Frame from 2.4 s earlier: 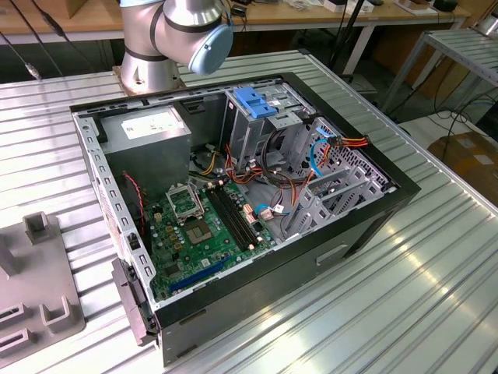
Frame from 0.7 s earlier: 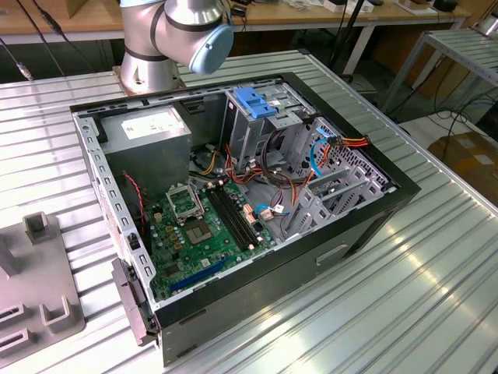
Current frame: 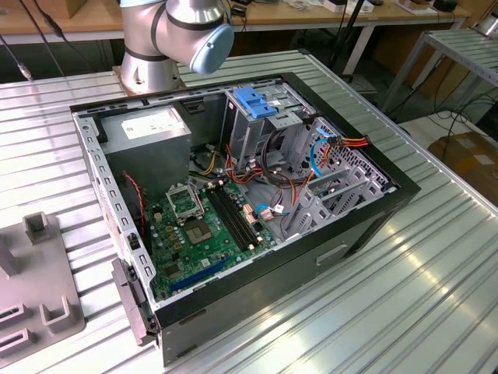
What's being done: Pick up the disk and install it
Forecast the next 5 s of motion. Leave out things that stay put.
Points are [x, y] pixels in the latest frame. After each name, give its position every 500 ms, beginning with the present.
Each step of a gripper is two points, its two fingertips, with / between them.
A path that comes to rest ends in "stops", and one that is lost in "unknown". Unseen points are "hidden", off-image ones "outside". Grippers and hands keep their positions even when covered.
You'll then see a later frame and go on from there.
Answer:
hard disk in blue caddy: hidden hidden hidden hidden hidden hidden [2, 115] [3, 97] [5, 85] [7, 75] [12, 68]

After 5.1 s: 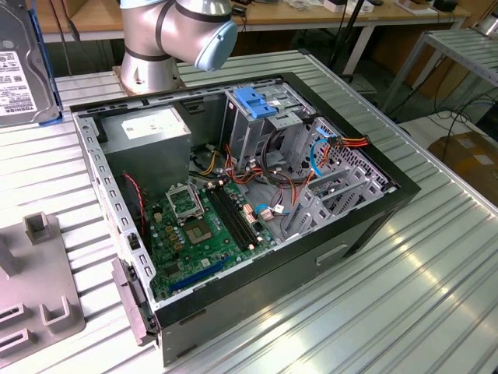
hard disk in blue caddy: [12, 66] [24, 63] [38, 60] [51, 59] [62, 58] [74, 57] [86, 56] [102, 55] [108, 59] [116, 61] [128, 62]
gripper: outside outside outside [0, 26]/[4, 42] [16, 26]/[20, 40] [34, 24]/[39, 39] [53, 23]/[58, 37] [69, 22]/[75, 36] [74, 26]/[80, 40] [80, 30]/[87, 44] [97, 31]/[104, 45]

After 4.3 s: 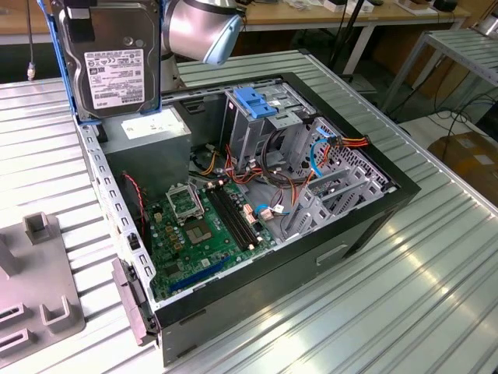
hard disk in blue caddy: [111, 61] [123, 62] [135, 63] [147, 64] [158, 66] [170, 68] [179, 69] [186, 69] [188, 69] stops
gripper: [78, 29]/[84, 43] [87, 31]/[94, 45] [109, 31]/[116, 44] [116, 32]/[124, 46] [125, 37]/[133, 50] [138, 40]/[147, 53] [156, 42]/[165, 55] [161, 42]/[169, 55] stops

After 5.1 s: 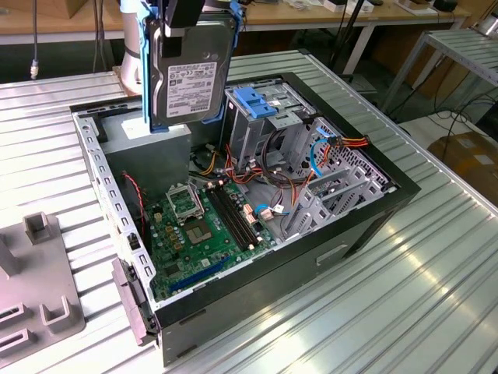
hard disk in blue caddy: [190, 71] [203, 86] [218, 94] [234, 96] [235, 96] [235, 97] [238, 101] [248, 104] [261, 107] [270, 109] [279, 112]
gripper: [164, 44]/[173, 58] [179, 64]/[189, 78] [190, 72]/[201, 87] [210, 71]/[221, 85] [211, 70]/[222, 85] [212, 71]/[223, 86] [215, 75]/[227, 90] [221, 81]/[233, 96] [241, 80]/[253, 95] [253, 80]/[266, 94] [263, 88]/[276, 103]

